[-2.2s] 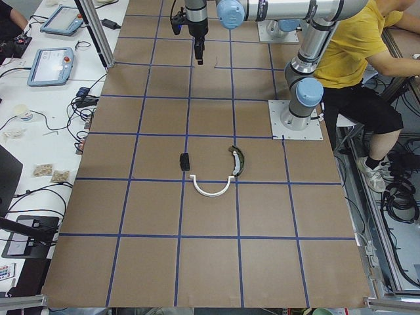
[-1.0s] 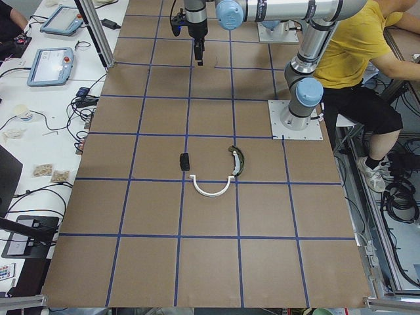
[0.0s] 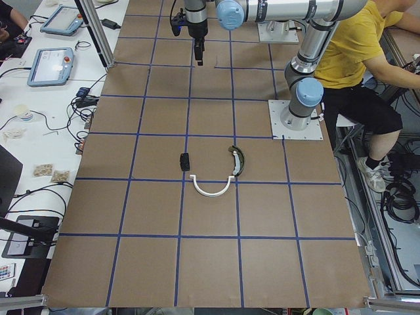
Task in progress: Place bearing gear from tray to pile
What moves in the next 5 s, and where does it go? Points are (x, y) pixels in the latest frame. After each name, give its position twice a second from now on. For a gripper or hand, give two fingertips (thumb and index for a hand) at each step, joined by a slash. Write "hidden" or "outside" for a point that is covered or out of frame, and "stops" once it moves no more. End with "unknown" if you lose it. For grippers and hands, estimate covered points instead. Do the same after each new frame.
hand on the left: outside outside outside (415, 96)/(411, 105) (395, 109)/(391, 117) (376, 121)/(371, 128) (356, 123)/(352, 131) (351, 125)/(346, 132) (352, 126)/(346, 134) stops
hand on the right: outside outside outside outside outside (385, 68)/(386, 73) (356, 106)/(353, 111) (348, 117)/(344, 122) (348, 118)/(345, 123) stops

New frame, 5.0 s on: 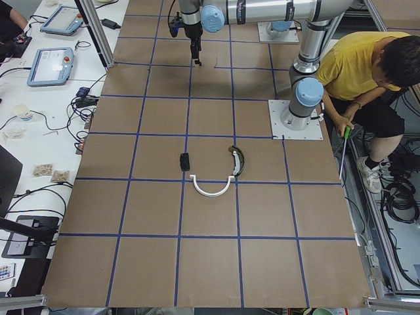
small black bearing gear: (200, 64) (200, 64) (200, 64) (200, 64) (200, 64) (200, 63) (198, 61) (192, 64) (190, 90) (187, 117) (188, 137)
left gripper: (197, 64)/(198, 61) (197, 63)/(198, 59) (198, 62)/(198, 59) (198, 64)/(199, 61) (198, 65)/(200, 62) (199, 65)/(200, 62) (197, 63)/(198, 61) (192, 66)/(193, 63) (190, 92)/(190, 89) (188, 119)/(187, 116) (190, 138)/(188, 135)
hand on the left: (351, 127)/(344, 136) (352, 123)/(346, 131) (352, 125)/(347, 132) (350, 137)/(346, 144) (349, 149)/(345, 155) (350, 123)/(345, 128) (350, 117)/(345, 123) (350, 118)/(345, 123) (351, 121)/(345, 127) (351, 123)/(344, 131) (351, 124)/(344, 133)
hand on the right: (345, 119)/(346, 125) (344, 116)/(343, 123) (344, 115)/(343, 121) (346, 116)/(346, 122) (347, 117)/(348, 122) (376, 102)/(380, 103) (389, 85)/(393, 87) (390, 79)/(394, 82) (371, 94)/(376, 98) (353, 109)/(357, 114) (343, 117)/(346, 123)

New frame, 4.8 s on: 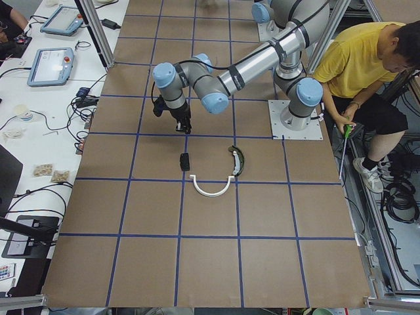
small black bearing gear: (186, 131) (192, 143) (198, 154) (202, 163) stops
small black bearing gear: hidden hidden hidden hidden (182, 24) (191, 48) hidden hidden hidden (200, 72) (200, 72)
left gripper: (187, 133)/(185, 130) (193, 145)/(192, 141) (199, 156)/(199, 153) (202, 165)/(203, 160) (199, 160)/(200, 155) (189, 140)/(188, 135) (183, 129)/(182, 124) (185, 110)/(184, 105) (187, 91)/(187, 87) (188, 72)/(189, 68) (193, 73)/(194, 69)
right gripper: outside outside outside outside (180, 26)/(184, 24) (192, 55)/(195, 54) (198, 71)/(201, 70) outside outside outside outside

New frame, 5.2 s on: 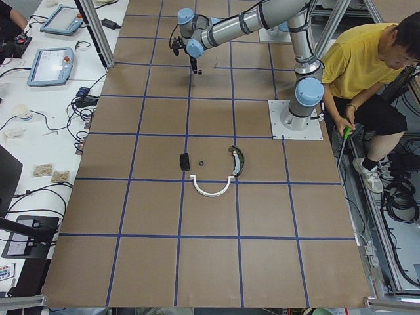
small black bearing gear: (200, 72) (200, 72) (200, 73) (200, 73) (194, 89) (186, 112) (192, 140) (197, 152) (199, 158) stops
left gripper: (195, 73)/(196, 70) (198, 76)/(199, 72) (200, 77)/(200, 72) (200, 75)/(200, 72) (194, 91)/(193, 88) (186, 114)/(185, 111) (193, 142)/(192, 139) (198, 154)/(196, 151) (200, 160)/(198, 157) stops

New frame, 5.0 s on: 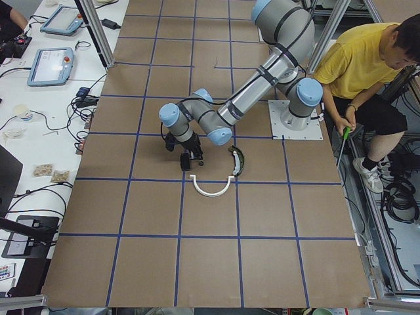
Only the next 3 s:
left gripper: (201, 160)/(199, 156) (201, 160)/(198, 156) (200, 161)/(197, 156) (186, 134)/(182, 130) (186, 107)/(183, 104) (193, 83)/(192, 79) (198, 65)/(198, 62)

